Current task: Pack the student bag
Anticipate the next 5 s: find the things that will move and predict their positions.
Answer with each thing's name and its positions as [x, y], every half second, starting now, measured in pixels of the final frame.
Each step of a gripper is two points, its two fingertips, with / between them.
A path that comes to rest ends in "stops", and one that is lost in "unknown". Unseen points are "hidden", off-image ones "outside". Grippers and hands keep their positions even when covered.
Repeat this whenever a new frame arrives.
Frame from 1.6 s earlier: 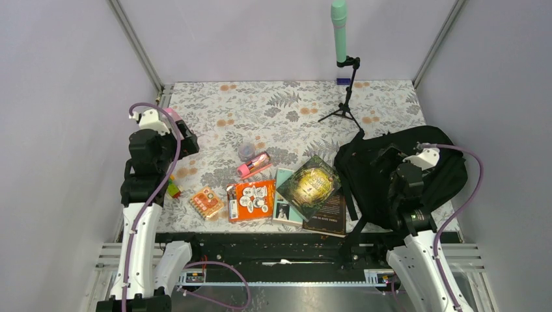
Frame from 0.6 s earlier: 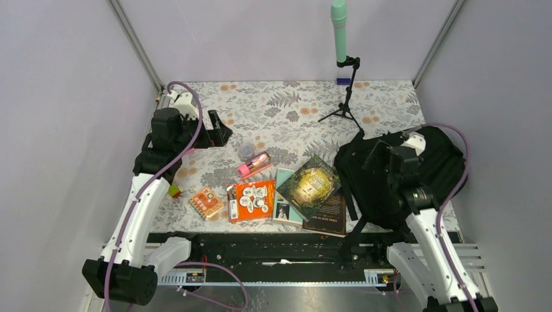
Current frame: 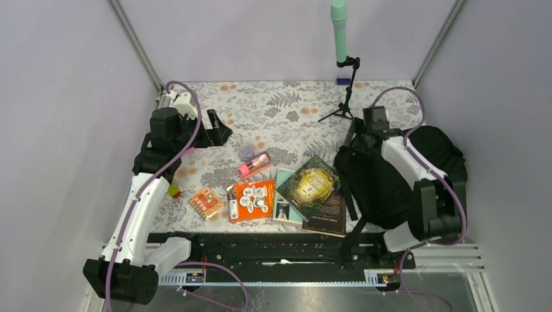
black backpack: [397, 175] [397, 175] [397, 175] [390, 174] [348, 171] [331, 185] stops
robot's right gripper: [347, 144]/[366, 151] [349, 141]/[362, 144] [360, 139]/[360, 139] [362, 126]/[362, 126] [325, 134]/[325, 134] [283, 186]/[283, 186] [295, 169]/[319, 161] [330, 138]/[355, 141] [334, 119]/[351, 128] [338, 124]/[339, 124] [341, 113]/[341, 113]

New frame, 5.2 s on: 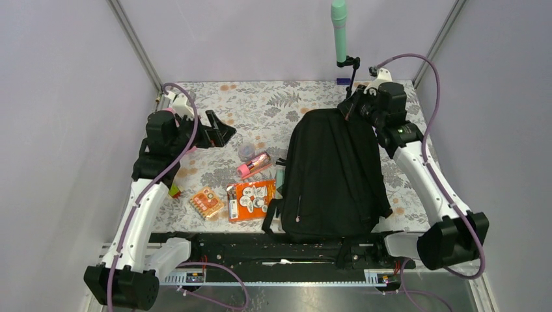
black backpack: [333, 178] [313, 170] [307, 162] [304, 157] [264, 157] [257, 182] [267, 191] stops
robot's left gripper: [214, 129]/[235, 129] [231, 126]/[247, 135] [259, 138]/[263, 154] [270, 152]/[271, 156] [249, 131]/[249, 131] [274, 172]/[274, 172] [290, 174]/[298, 190] [265, 169]/[280, 189] [280, 200]/[296, 222] [280, 208]/[295, 227] [279, 210]/[295, 228]
robot's right gripper: [339, 106]/[339, 106] [314, 106]/[314, 106] [312, 99]/[312, 99] [312, 102]/[312, 102] [315, 94]/[315, 94] [318, 140]/[318, 140] [333, 142]/[350, 142] [341, 160]/[361, 160] [319, 195]/[327, 195] [312, 218]/[317, 218] [307, 228]/[312, 227]

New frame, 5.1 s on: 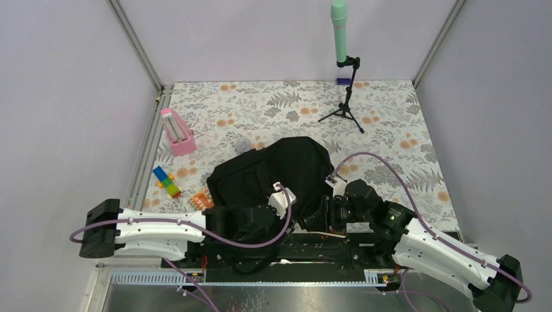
robot's left gripper: [279, 210]/[294, 227] [278, 210]/[292, 225] [279, 209]/[293, 224] [281, 205]/[297, 224] [294, 213]/[295, 213] [294, 213]/[295, 213] [294, 213]/[294, 213] [293, 213]/[293, 213] [292, 215]/[293, 216] [288, 201]/[304, 217] [305, 181]/[323, 194]
robot's right gripper: [307, 229]/[311, 228] [306, 228]/[309, 228] [306, 227]/[306, 227] [308, 220]/[308, 220] [311, 212]/[311, 212] [317, 194]/[317, 194] [323, 183]/[323, 183] [332, 175]/[332, 175] [336, 167]/[336, 167] [330, 167]/[330, 167] [327, 169]/[327, 169]

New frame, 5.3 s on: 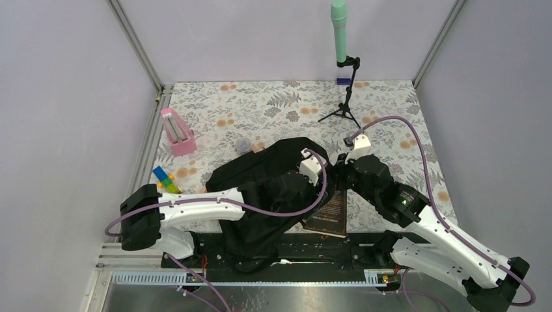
robot's left gripper: [315, 184]/[326, 193] [322, 193]/[322, 193] [323, 201]/[323, 202] [320, 206]/[320, 206] [319, 210]/[319, 210] [319, 212]/[319, 213] [319, 213]/[319, 213] [318, 214]/[318, 214] [318, 217]/[318, 217] stops
robot's right gripper: [327, 170]/[327, 170] [328, 172]/[328, 172] [334, 171]/[334, 171] [333, 170]/[333, 170] [332, 167]/[332, 167] [331, 165]/[331, 165] [331, 160]/[331, 160] [329, 152]/[329, 152] [326, 147]/[326, 147] [314, 146]/[314, 146] [298, 142]/[298, 142]

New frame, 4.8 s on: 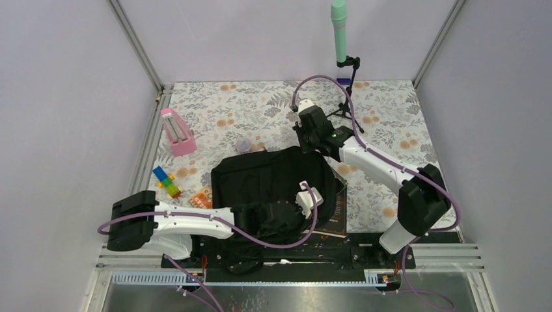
robot's left gripper: [317, 220]/[317, 220] [318, 222]/[318, 222] [320, 225]/[320, 225] [320, 225]/[320, 226] [320, 223]/[320, 224] [309, 200]/[326, 221] [295, 176]/[317, 181] [294, 175]/[317, 178] [290, 176]/[314, 180] [291, 176]/[315, 179] [300, 177]/[322, 181]
robot's right gripper: [303, 142]/[303, 142] [291, 146]/[291, 146] [281, 147]/[281, 147] [274, 151]/[274, 151] [274, 151]/[274, 151] [280, 135]/[301, 127] [330, 163]/[354, 161] [321, 180]/[338, 179] [322, 180]/[334, 179] [329, 181]/[330, 181] [326, 183]/[326, 183]

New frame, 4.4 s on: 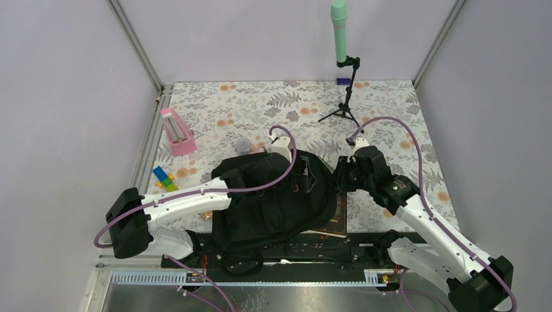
robot's left gripper: [291, 175]/[315, 179] [299, 177]/[321, 181] [314, 186]/[323, 189] [318, 192]/[324, 193] [317, 192]/[322, 193] [321, 195]/[326, 196] [308, 186]/[308, 186] [258, 195]/[258, 195] [240, 193]/[256, 190] [235, 178]/[257, 173] [258, 180]/[264, 178]

